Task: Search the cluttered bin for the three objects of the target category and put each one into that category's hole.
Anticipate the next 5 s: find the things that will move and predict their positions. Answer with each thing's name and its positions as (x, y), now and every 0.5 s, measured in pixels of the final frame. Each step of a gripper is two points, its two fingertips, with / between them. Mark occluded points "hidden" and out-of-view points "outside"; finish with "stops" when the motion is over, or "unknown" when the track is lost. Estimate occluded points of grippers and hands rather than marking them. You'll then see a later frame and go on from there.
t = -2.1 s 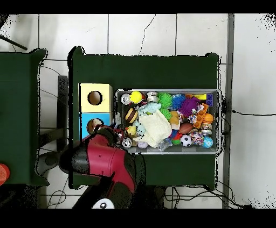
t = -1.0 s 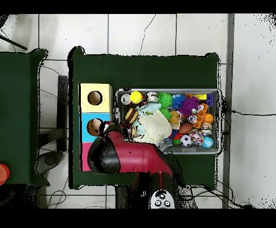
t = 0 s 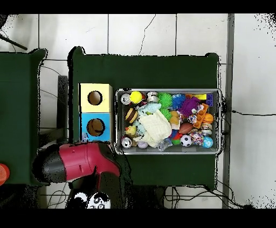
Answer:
crumpled blue-printed plastic wrapper: (85, 138) hidden hidden hidden hidden (102, 171) (98, 171) (90, 168) (83, 164) (84, 156) (88, 150)
robot gripper: (82, 140)/(88, 140) (82, 150)/(88, 149) (88, 160)/(95, 158) (93, 165)/(99, 164) (96, 168)/(102, 166) (98, 170)/(104, 167) (95, 170)/(101, 167) (87, 166)/(93, 164) (81, 162)/(86, 160) (81, 154)/(86, 152) (85, 149)/(91, 147)

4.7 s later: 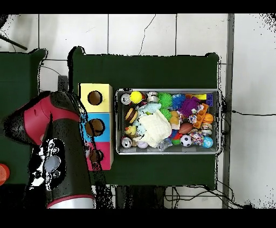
crumpled blue-printed plastic wrapper: (85, 153) (90, 149) (92, 146) (93, 142) (92, 137) (93, 134) (94, 132) (95, 129) (96, 128) stops
robot gripper: (82, 151)/(88, 149) (87, 148)/(92, 145) (89, 144)/(94, 142) (90, 141)/(96, 138) (90, 137)/(95, 134) (90, 134)/(96, 131) (91, 132)/(96, 129) (92, 130)/(98, 127) (91, 130)/(100, 126) (89, 131)/(101, 125) (88, 132)/(102, 125)

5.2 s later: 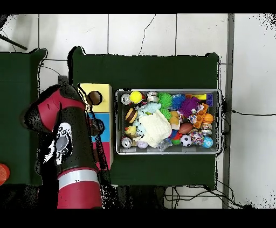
robot gripper: (88, 132)/(101, 126) (96, 128)/(111, 124) (112, 123)/(127, 121) (125, 125)/(140, 122) (125, 131)/(140, 127) (123, 134)/(137, 129) (127, 135)/(141, 129) (140, 133)/(154, 127) (154, 134)/(169, 128) (156, 137)/(170, 132) (156, 139)/(171, 133)

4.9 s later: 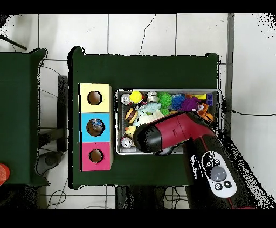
robot gripper: (157, 139)/(171, 133) (152, 139)/(167, 133) (150, 139)/(164, 132) (149, 139)/(163, 132) (149, 139)/(164, 132) (150, 139)/(164, 132) (148, 136)/(162, 129) (148, 133)/(162, 126) (151, 131)/(164, 123) (154, 131)/(168, 122) (154, 133)/(167, 124)

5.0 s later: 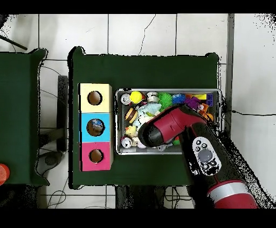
robot gripper: (154, 132)/(167, 123) (152, 138)/(165, 130) (149, 146)/(162, 137) (147, 148)/(160, 139) (149, 148)/(162, 139) (151, 149)/(163, 139) (152, 148)/(163, 138) (152, 147)/(161, 139) (154, 145)/(159, 141) (155, 144)/(159, 141) (157, 144)/(160, 141)

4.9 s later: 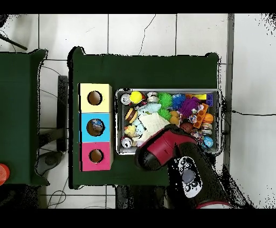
robot gripper: (157, 144)/(160, 141) (159, 145)/(162, 142) (161, 146)/(164, 143) (162, 146)/(165, 143) (166, 147)/(169, 144) (172, 147)/(176, 144) (177, 147)/(181, 144) (183, 146)/(186, 144) (183, 146)/(187, 143) (171, 146)/(175, 143) (162, 146)/(165, 143)

